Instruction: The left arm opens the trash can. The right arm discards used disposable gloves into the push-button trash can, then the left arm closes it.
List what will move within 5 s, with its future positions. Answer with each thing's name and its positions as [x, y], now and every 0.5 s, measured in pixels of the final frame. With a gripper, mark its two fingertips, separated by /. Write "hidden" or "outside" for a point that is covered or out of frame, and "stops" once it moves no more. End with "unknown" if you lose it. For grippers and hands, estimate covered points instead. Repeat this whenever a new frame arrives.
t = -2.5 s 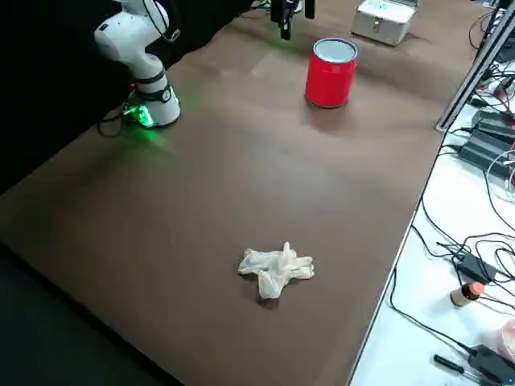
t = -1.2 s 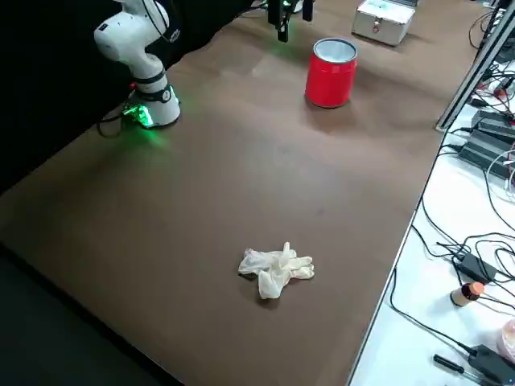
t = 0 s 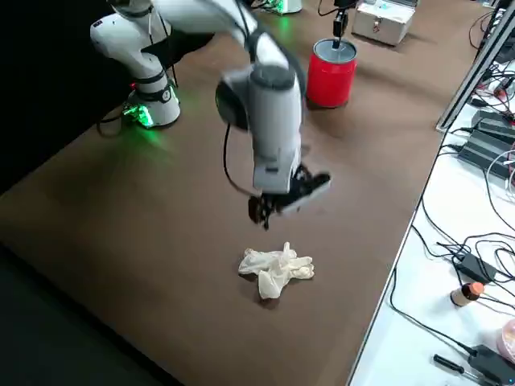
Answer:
white disposable gloves: [276, 269] [276, 269] [276, 269] [276, 269] [274, 269] [271, 269] [270, 266] [273, 244] [278, 216] [297, 150] [317, 85]
left gripper: [266, 228]/[284, 207] [265, 246]/[283, 225] [264, 264]/[282, 244] [264, 281]/[281, 262] [265, 279]/[278, 264] [267, 277]/[275, 267] [268, 271]/[273, 266] [273, 245]/[277, 239] [279, 212]/[283, 208] [299, 146]/[304, 142] [319, 80]/[324, 76]

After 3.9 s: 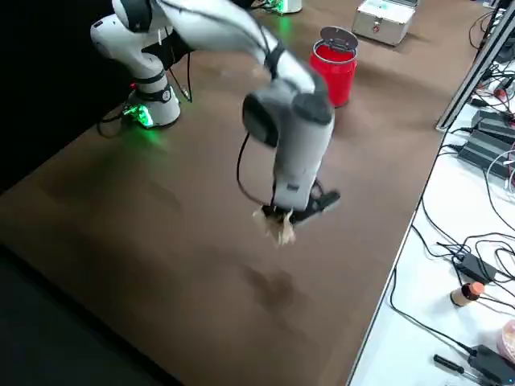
white disposable gloves: [275, 224] [295, 159] [314, 94] [332, 33] [335, 41] [334, 49] [332, 55] [331, 58] hidden hidden hidden
left gripper: [276, 221]/[281, 216] [296, 155]/[301, 150] [317, 89]/[321, 85] [336, 28]/[340, 24] [336, 40]/[340, 36] [334, 50]/[338, 45] [332, 56]/[337, 51] [330, 59]/[336, 54] [330, 55]/[342, 44] [330, 50]/[347, 34] [326, 47]/[345, 30]

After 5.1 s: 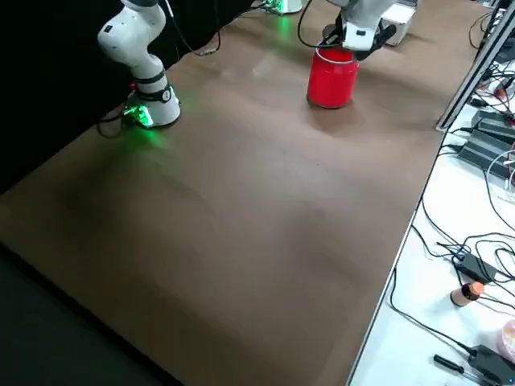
left gripper: [326, 47]/[345, 30] [322, 51]/[342, 33] [318, 55]/[338, 37] [312, 56]/[332, 38] [306, 56]/[325, 37] [299, 58]/[318, 40] [295, 60]/[314, 42] [293, 58]/[314, 40] stops
right gripper: outside outside [341, 33]/[344, 30] [337, 40]/[339, 37] [330, 51]/[332, 48] [335, 44]/[337, 41] [343, 32]/[345, 29] outside outside outside outside

